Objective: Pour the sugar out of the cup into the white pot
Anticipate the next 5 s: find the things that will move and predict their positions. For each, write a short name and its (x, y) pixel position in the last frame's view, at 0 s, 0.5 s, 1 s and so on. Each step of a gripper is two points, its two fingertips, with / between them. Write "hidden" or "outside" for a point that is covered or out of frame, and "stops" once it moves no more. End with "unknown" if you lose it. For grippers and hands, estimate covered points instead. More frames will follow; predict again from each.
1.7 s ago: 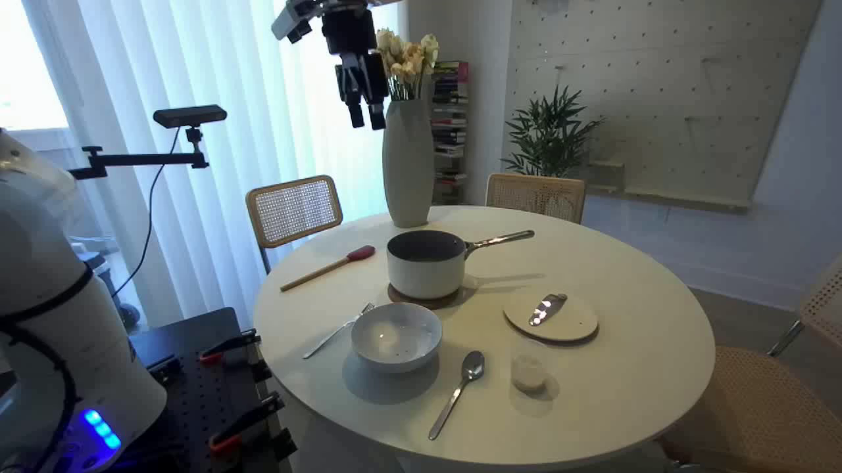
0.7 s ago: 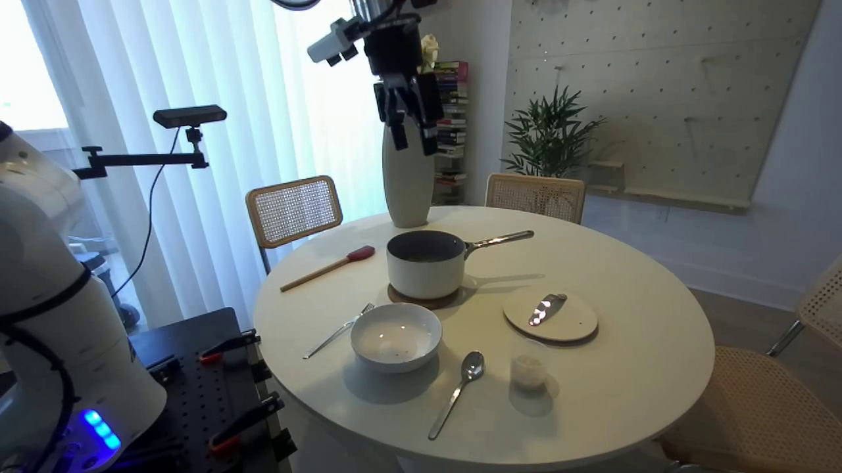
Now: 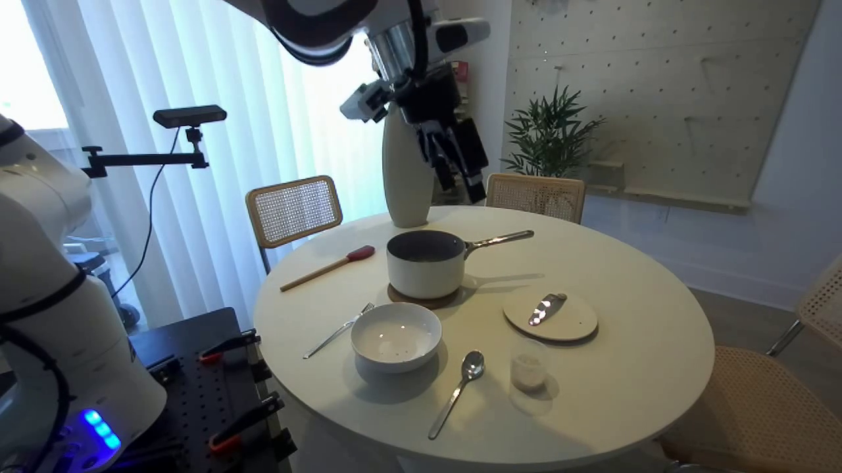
gripper: (479, 199)/(451, 188) (470, 242)/(447, 225) (455, 278)/(437, 256) (466, 303)/(448, 277) (478, 321)/(460, 293) (500, 327)/(479, 300) (518, 346)/(496, 319) (529, 361)/(509, 333) (525, 365)/(508, 335) (527, 372)/(511, 340) (529, 376)/(512, 344)

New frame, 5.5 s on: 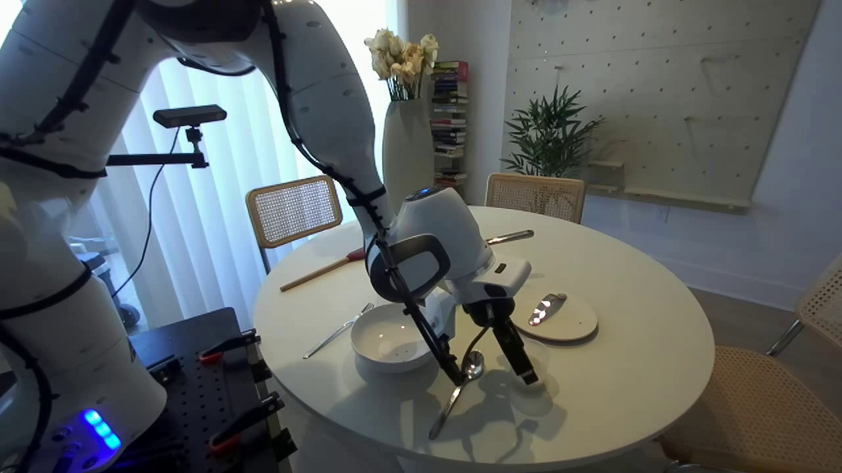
clear plastic cup: (529, 365) (529, 365) (529, 365) (532, 364) (533, 364) (535, 359) (546, 335) (536, 311) (523, 287) (493, 257) (453, 232)
gripper: (533, 379)/(516, 347) (540, 385)/(522, 352) (540, 392)/(523, 359) (539, 391)/(523, 361) (539, 388)/(526, 365) (540, 384)/(528, 361) (552, 355)/(538, 335) (547, 336)/(532, 317) (527, 308)/(512, 291) (500, 274)/(482, 263) (458, 245)/(441, 237)

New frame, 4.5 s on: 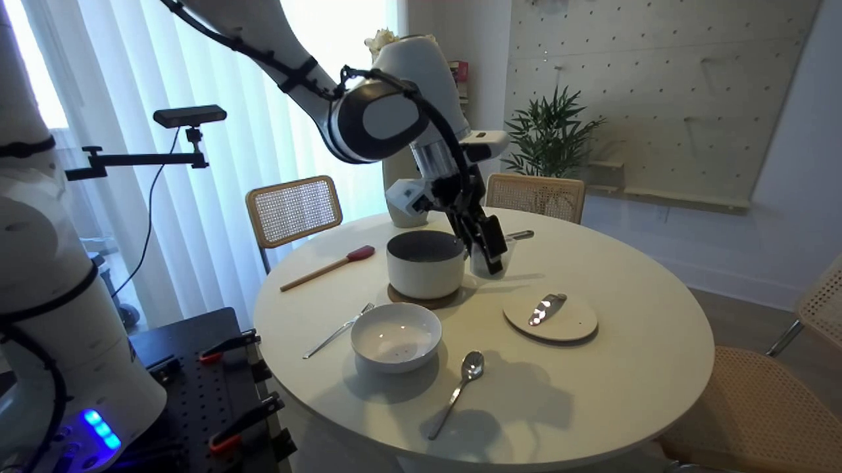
clear plastic cup: (491, 255) (450, 230) (435, 223) (423, 217) (423, 213) (410, 207) (400, 206) (396, 205) (401, 205) (401, 213) (401, 223)
gripper: (498, 272)/(480, 261) (456, 243)/(439, 236) (436, 232)/(417, 226) (433, 232)/(410, 226) (438, 229)/(414, 225) (423, 222)/(401, 218) (412, 223)/(390, 219) (408, 225)/(386, 220) (412, 221)/(390, 216) (411, 231)/(388, 227) (411, 238)/(387, 233)

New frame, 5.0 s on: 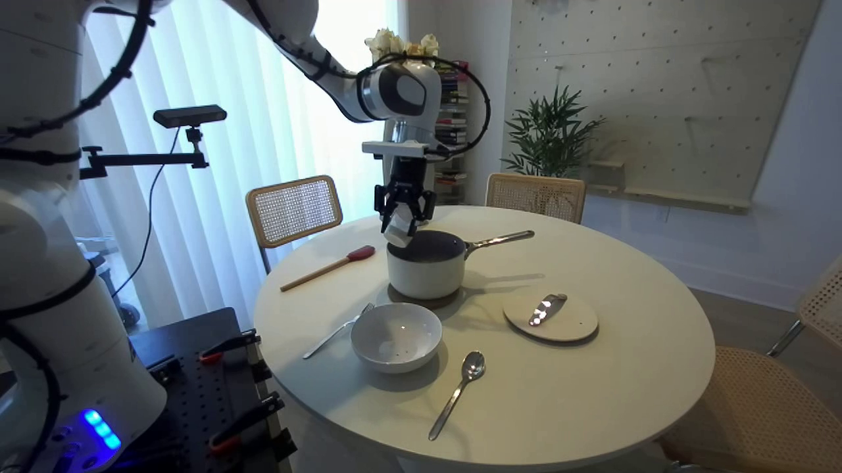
clear plastic cup: (401, 223) (405, 223) (409, 222) (414, 224) (414, 222) (413, 221) (415, 221) (416, 223) (419, 225) (424, 225) (427, 222)
gripper: (411, 238)/(387, 233) (414, 236)/(389, 232) (421, 234)/(395, 231) (427, 236)/(400, 235) (427, 231)/(400, 232) (426, 231)/(399, 232) (430, 228)/(403, 231) (431, 228)/(403, 232) (433, 230)/(406, 235) (441, 227)/(416, 234) (443, 223)/(419, 232)

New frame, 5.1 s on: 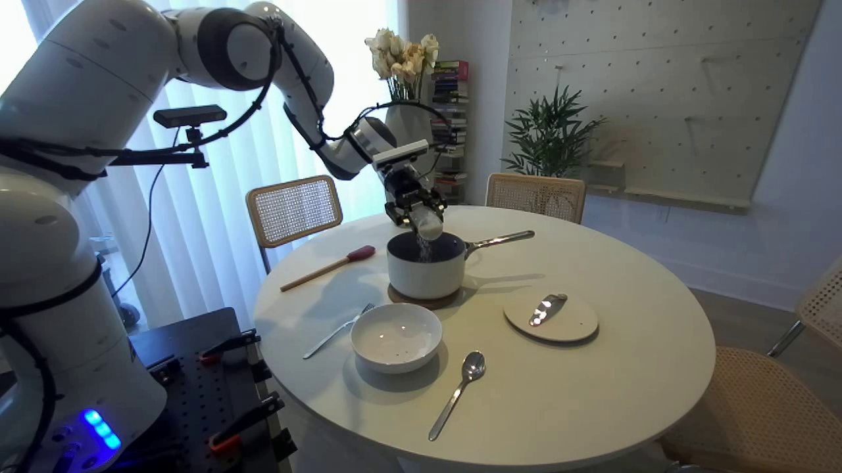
gripper: (442, 222)/(418, 231) (442, 219)/(419, 228) (446, 217)/(424, 228) (444, 214)/(423, 226) (445, 211)/(424, 224) (444, 210)/(424, 224) (439, 205)/(420, 220) stops

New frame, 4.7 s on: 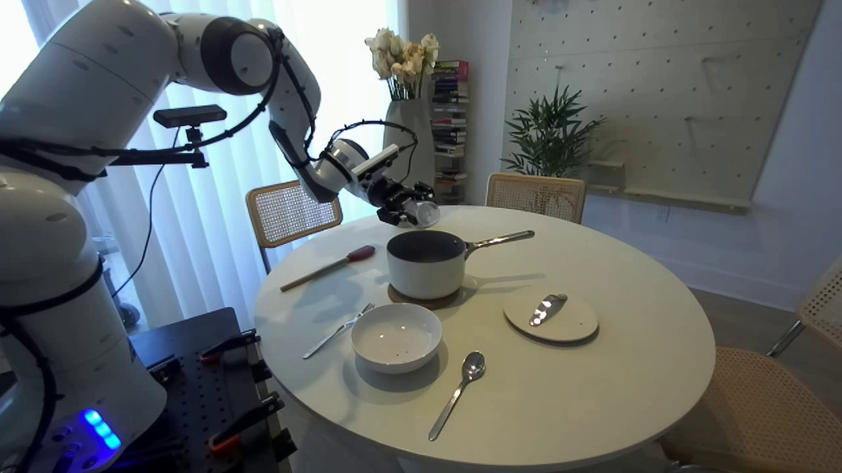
clear plastic cup: (422, 213) (429, 224) (436, 235) (439, 236) (437, 222) (440, 214) (437, 206) (431, 199) (419, 197) (402, 192) (377, 186)
gripper: (436, 207)/(417, 221) (435, 207)/(417, 221) (446, 227)/(425, 240) (455, 239)/(434, 251) (450, 220)/(430, 232) (452, 216)/(431, 226) (453, 212)/(431, 219) (447, 206)/(424, 211) (432, 207)/(410, 211) (419, 200)/(396, 205) (393, 192)/(370, 197)

